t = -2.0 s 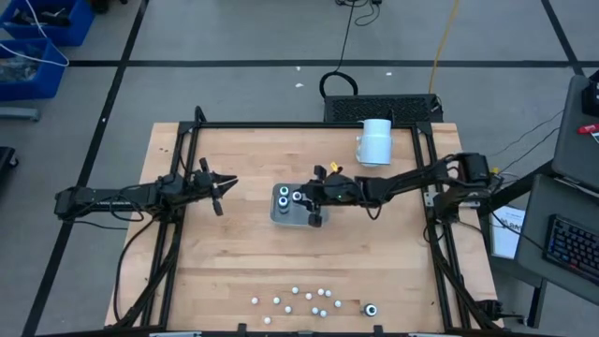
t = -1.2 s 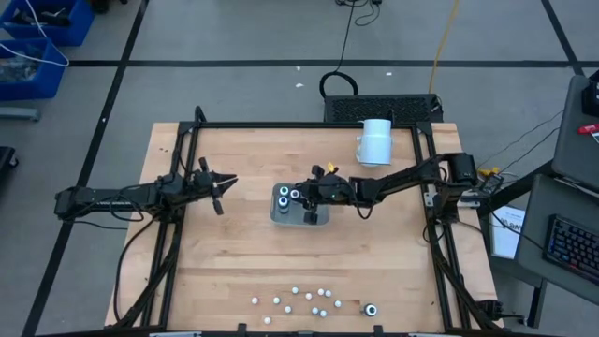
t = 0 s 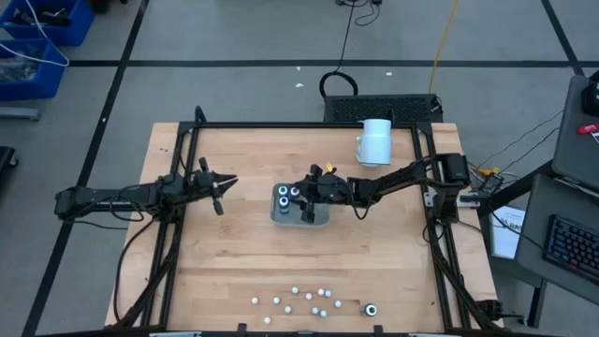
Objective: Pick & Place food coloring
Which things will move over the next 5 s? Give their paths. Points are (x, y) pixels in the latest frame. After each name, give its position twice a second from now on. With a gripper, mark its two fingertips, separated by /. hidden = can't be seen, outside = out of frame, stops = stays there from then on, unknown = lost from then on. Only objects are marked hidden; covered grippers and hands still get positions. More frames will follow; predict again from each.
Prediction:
food coloring bottle: (369, 310) (369, 310) (369, 310) (369, 310) (369, 310) (369, 310) (369, 310) (368, 308) (365, 306) (358, 297) (330, 258)
robot's right gripper: (287, 197)/(290, 185) (299, 212)/(299, 198) (340, 246)/(339, 236) (356, 262)/(354, 254) (364, 270)/(359, 259) (376, 303)/(365, 286) (370, 318)/(360, 300) (367, 318)/(359, 301) (365, 313)/(361, 305) (360, 308)/(356, 301) (327, 264)/(326, 256)

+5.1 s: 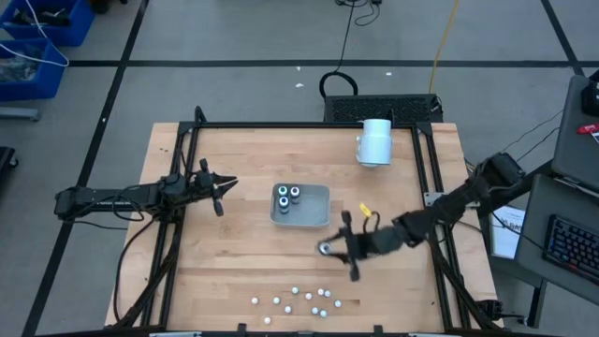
food coloring bottle: (324, 249) (304, 215) (295, 210) stops
robot's right gripper: (319, 251)/(318, 243) (298, 213)/(299, 205) (288, 211)/(289, 204) (287, 210)/(289, 203) (288, 208)/(290, 202) (288, 209)/(290, 202) (286, 210)/(289, 198) (287, 209)/(289, 195) (335, 214)/(335, 209) (360, 205)/(360, 205) (370, 199)/(370, 199)

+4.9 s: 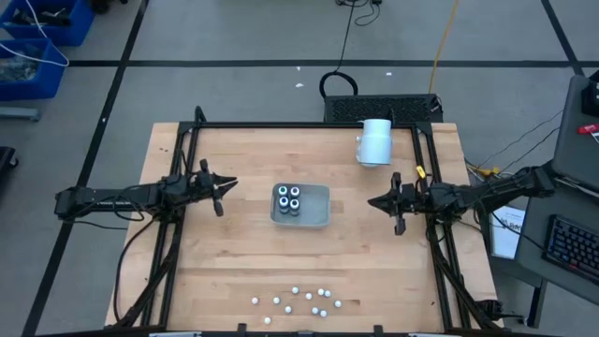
robot's left gripper: (238, 179)/(239, 182) (240, 183)/(241, 187) (246, 189)/(247, 192) (256, 249)/(256, 253) (255, 288)/(254, 292) (252, 292)/(250, 305) (257, 299)/(253, 314) (259, 297)/(255, 311) stops

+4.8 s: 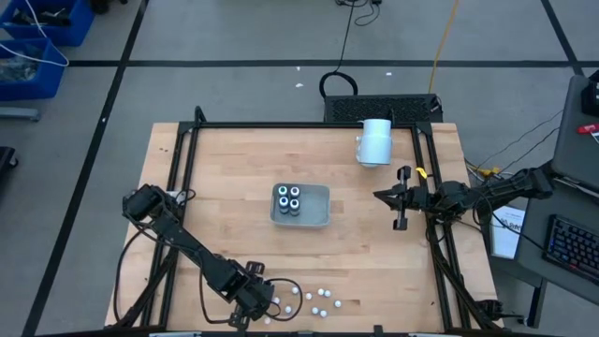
robot's left gripper: (260, 295)/(256, 309) (259, 298)/(256, 306) (260, 294)/(259, 299) (307, 229)/(306, 234) (315, 191)/(314, 195) (322, 200)/(321, 204) (320, 202)/(318, 207) (323, 192)/(319, 207) (301, 227)/(297, 245) (299, 269)/(295, 287) (300, 275)/(298, 291)

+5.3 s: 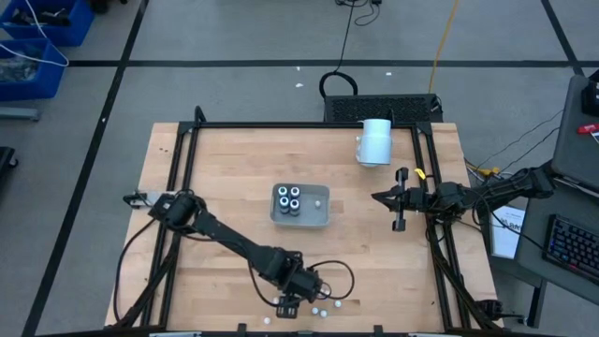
robot's left gripper: (298, 282)/(295, 300) (299, 283)/(295, 303) (299, 280)/(298, 299) (297, 282)/(297, 301) (297, 281)/(297, 300) (298, 281)/(297, 299) (297, 287)/(296, 296) (293, 283)/(293, 287) (304, 229)/(304, 234) (309, 201)/(309, 206) (312, 203)/(313, 207)

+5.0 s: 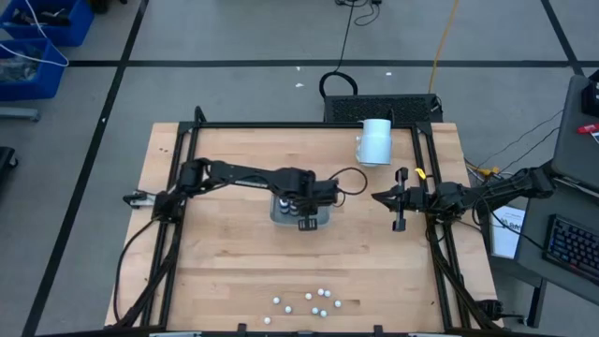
robot's left gripper: (312, 203)/(313, 207) (311, 206)/(311, 209) (311, 203)/(312, 212) (314, 200)/(315, 213) (287, 252)/(287, 255) (277, 290)/(277, 291) (282, 292)/(278, 307) (280, 293)/(277, 308) (281, 294)/(278, 307) (281, 297)/(278, 309) (279, 297)/(278, 302)

